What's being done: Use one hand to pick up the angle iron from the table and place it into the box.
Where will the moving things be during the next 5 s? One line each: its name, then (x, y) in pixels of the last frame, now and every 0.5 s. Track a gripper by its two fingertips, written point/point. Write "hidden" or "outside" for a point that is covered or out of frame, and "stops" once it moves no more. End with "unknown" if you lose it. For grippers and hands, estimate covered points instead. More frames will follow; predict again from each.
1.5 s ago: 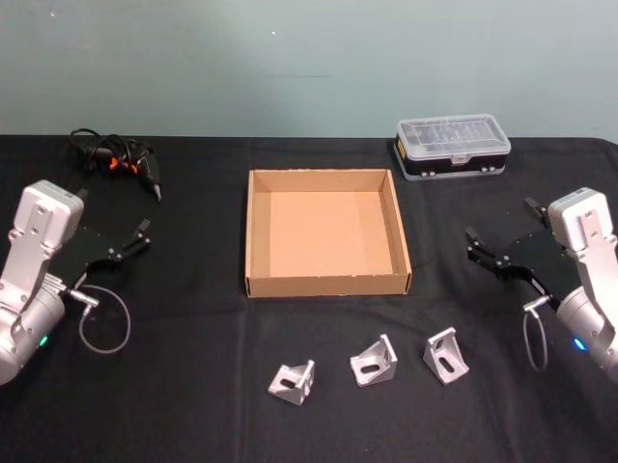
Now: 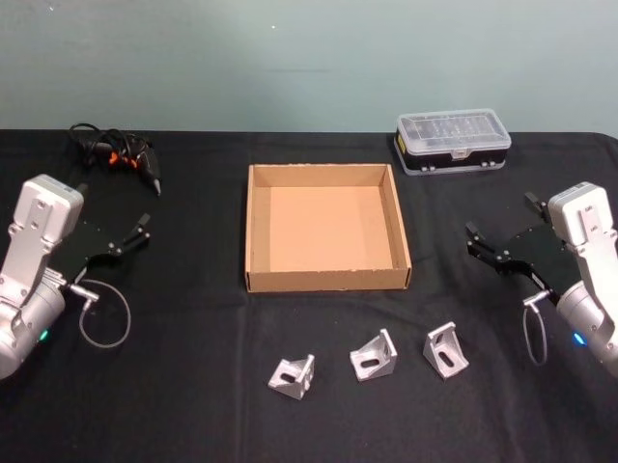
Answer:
silver angle bracket: (446, 353) (446, 353) (446, 353) (446, 353) (446, 353) (446, 353) (446, 353) (446, 353) (446, 353) (445, 355) (443, 313)
robot's right gripper: (472, 230)/(527, 200) (488, 213)/(544, 182) (514, 201)/(574, 166) (504, 256)/(559, 220) (469, 330)/(515, 289) (451, 361)/(493, 319) (437, 363)/(478, 322) (423, 359)/(463, 319) (420, 358)/(453, 324) (427, 347)/(445, 329) (425, 315)/(444, 296)

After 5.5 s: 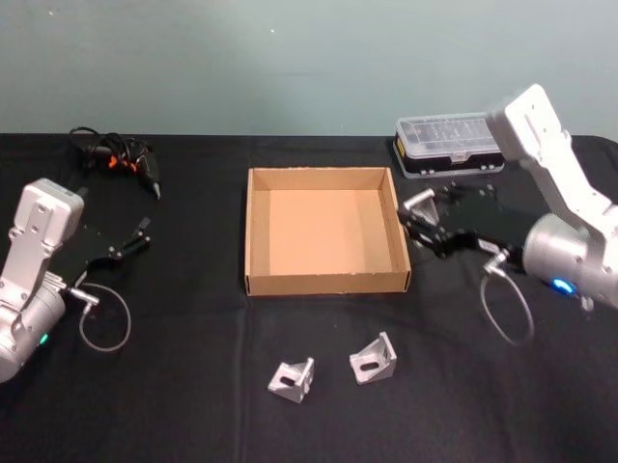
silver angle bracket: (423, 217) (390, 203) (370, 229) (361, 234) stops
robot's right gripper: (404, 210)/(425, 190) (372, 203)/(391, 185) (355, 228)/(372, 212) (351, 236)/(376, 212) (355, 215)/(395, 178) (395, 242)/(426, 191) (422, 308)/(428, 244) (407, 356)/(399, 289) (407, 375)/(394, 311) (397, 382)/(383, 320) (391, 386)/(377, 325)

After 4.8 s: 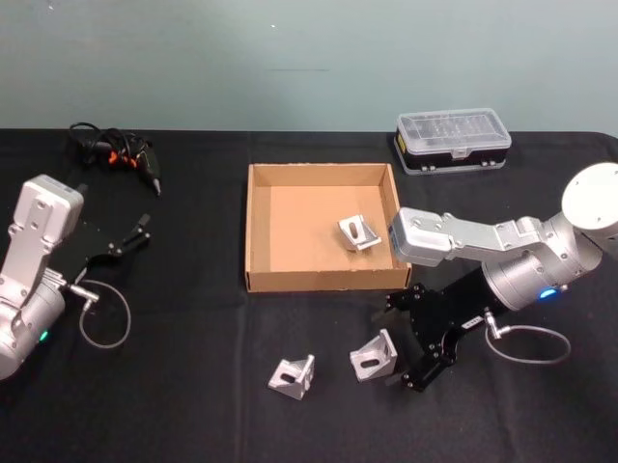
silver angle bracket: (374, 359) (374, 359) (375, 363) (355, 275) (330, 196) (308, 194) (306, 224) (312, 241) (315, 258) stops
robot's right gripper: (393, 384)/(379, 323) (389, 383)/(376, 330) (386, 368)/(380, 340) (369, 318)/(368, 289) (336, 201)/(346, 176) (309, 200)/(321, 178) (309, 235)/(320, 215) (316, 251)/(326, 231) (317, 253)/(332, 225) (324, 231)/(352, 188) (341, 229)/(371, 180)

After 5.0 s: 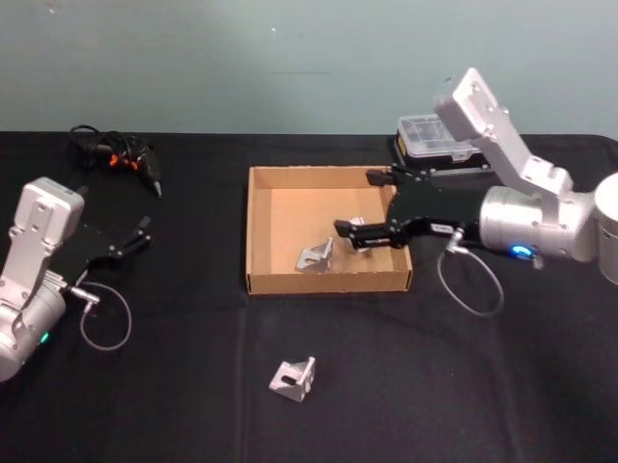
silver angle bracket: (293, 380) (293, 380) (293, 380) (293, 380) (293, 380) (293, 380) (292, 382) (291, 370) (315, 257) (319, 220) (316, 209)
robot's right gripper: (341, 229)/(371, 180) (340, 300)/(366, 243) (315, 359)/(334, 297) (303, 399)/(317, 334) (298, 401)/(312, 338) (297, 403)/(311, 341) (294, 399)/(302, 357) (295, 388)/(301, 359) (316, 268)/(329, 240) (335, 175)/(354, 152) (319, 177)/(336, 157)

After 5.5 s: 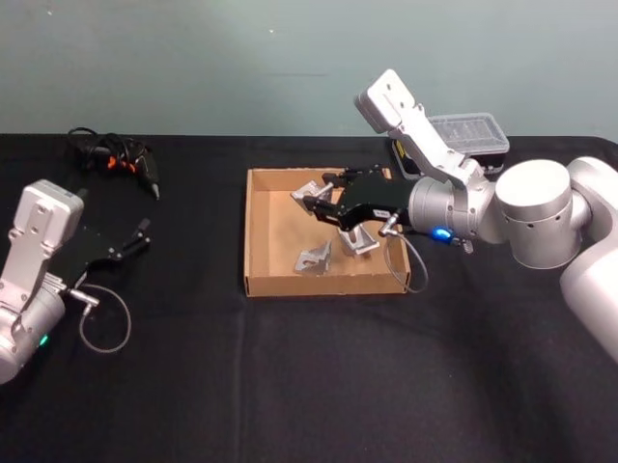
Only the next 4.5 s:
silver angle bracket: (359, 235) (359, 235) (359, 236) (360, 239) (360, 245) stops
silver angle bracket: (313, 198) (319, 205) (323, 212) (319, 223) (317, 231) stops
robot's right gripper: (311, 199)/(326, 179) (319, 207)/(334, 188) (320, 212)/(335, 194) (316, 216)/(330, 197) (310, 224)/(333, 193) (315, 216)/(349, 176) (353, 183)/(395, 142) (436, 181)/(490, 145) (456, 188)/(511, 155) (454, 188)/(509, 154)

